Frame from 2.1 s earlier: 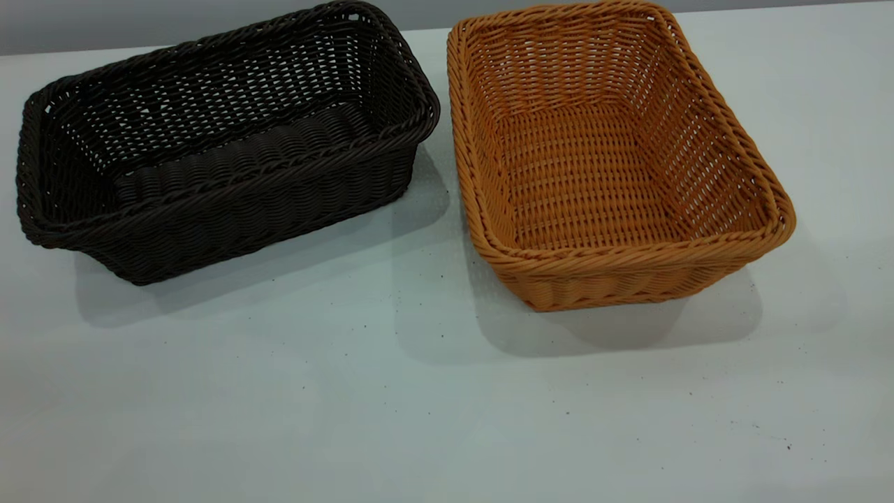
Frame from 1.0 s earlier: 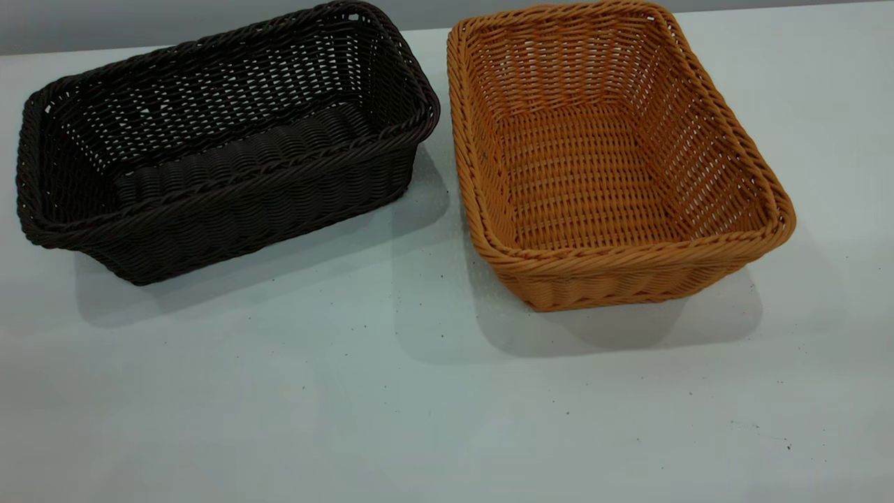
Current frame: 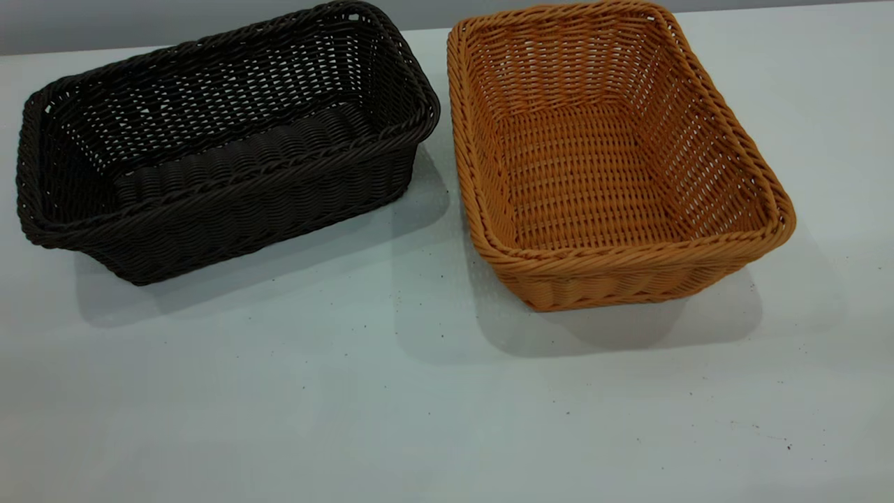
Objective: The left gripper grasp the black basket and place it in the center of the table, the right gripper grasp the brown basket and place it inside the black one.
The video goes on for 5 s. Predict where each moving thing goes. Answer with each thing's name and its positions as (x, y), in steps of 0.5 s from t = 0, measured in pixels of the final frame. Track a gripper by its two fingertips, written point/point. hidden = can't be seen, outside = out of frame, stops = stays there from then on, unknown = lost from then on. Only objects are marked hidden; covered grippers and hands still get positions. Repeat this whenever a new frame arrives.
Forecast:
right gripper: outside outside outside outside (791, 114)/(785, 14) (646, 232)/(617, 115) (583, 303)/(560, 206) (586, 283)/(566, 191) (602, 314)/(583, 226) (593, 329)/(575, 249) (580, 318)/(562, 245)

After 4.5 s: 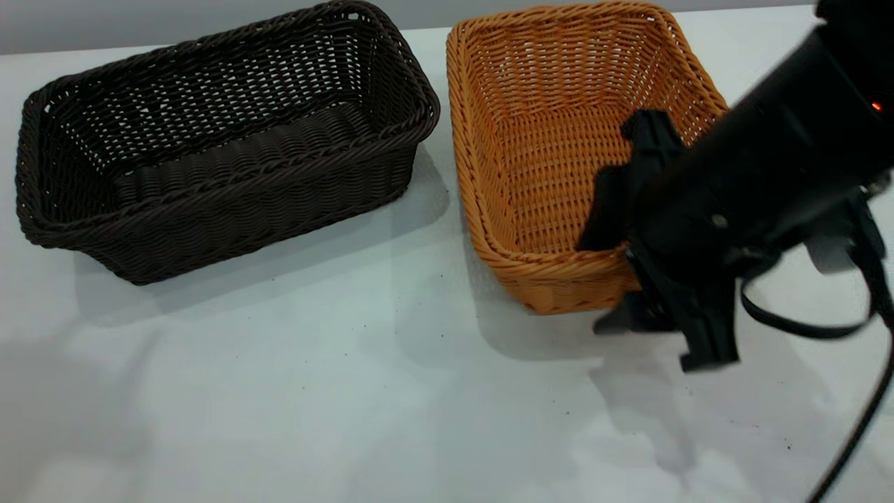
brown wicker basket: (610, 158) (610, 158) (607, 155) (597, 145) (640, 84) (662, 21) (637, 3) (665, 2) (749, 1) (787, 0) (804, 0)
right gripper: (594, 330)/(576, 249) (580, 319)/(563, 246) (570, 306)/(556, 242) (571, 287)/(569, 240) (626, 217)/(628, 175) (692, 114)/(684, 80) (729, 41)/(701, 22) (747, 31)/(708, 17) outside outside outside

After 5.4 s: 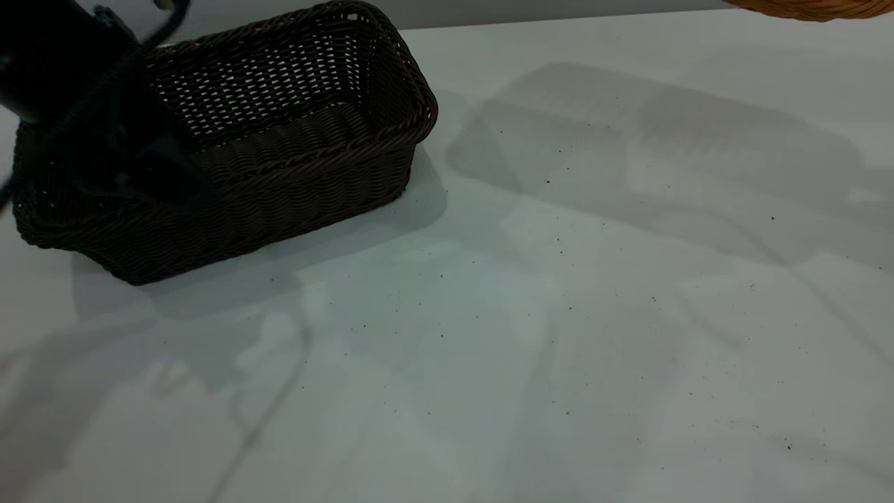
black wicker basket: (225, 144) (225, 144) (235, 139) (316, 161) (415, 190) (450, 205) stops
brown wicker basket: (810, 0) (812, 0) (816, 0) (817, 0) (817, 0) (817, 0) (817, 0) (760, 0) (651, 0) (473, 21) (388, 61)
left gripper: (219, 205)/(191, 142) (231, 230)/(202, 168) (240, 211)/(222, 174) (304, 242)/(290, 212) (392, 286)/(377, 253) (423, 319)/(407, 275) (425, 315)/(410, 245) outside outside outside outside
right gripper: outside outside outside outside outside outside outside outside outside (712, 34)/(661, 43) (678, 64)/(629, 77)

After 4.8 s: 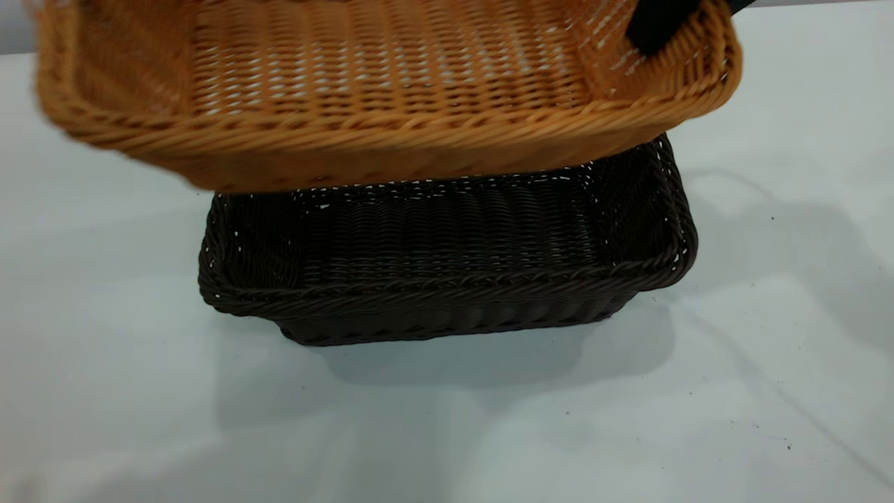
brown wicker basket: (390, 42) (387, 80) (401, 97) (415, 114) (427, 133) (429, 152) stops
right gripper: (689, 41)/(638, 52) (668, 87)/(620, 103) (669, 104)/(622, 121) (671, 120)/(623, 139) (674, 136)/(619, 151) (685, 147)/(603, 144) (705, 110)/(621, 94) (721, 64)/(640, 45) outside outside outside

